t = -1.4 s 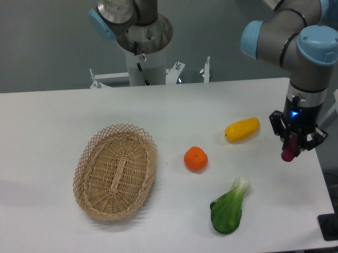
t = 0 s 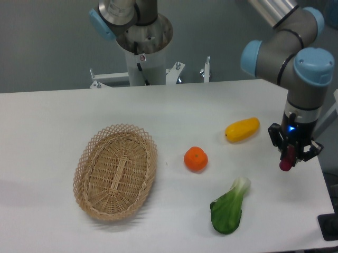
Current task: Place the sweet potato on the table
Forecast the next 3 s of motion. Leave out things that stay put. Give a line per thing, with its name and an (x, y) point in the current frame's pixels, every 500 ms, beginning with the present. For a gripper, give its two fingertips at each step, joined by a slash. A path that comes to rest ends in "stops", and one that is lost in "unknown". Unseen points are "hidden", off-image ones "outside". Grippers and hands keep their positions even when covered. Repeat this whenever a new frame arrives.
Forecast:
purple sweet potato: (288, 158) (281, 168) (272, 173) (269, 175) stops
gripper: (292, 163)/(287, 161) (284, 172)/(279, 170) (274, 179)/(270, 176) (276, 181)/(262, 173) (289, 179)/(262, 165) (310, 171)/(279, 158) outside/(312, 101)

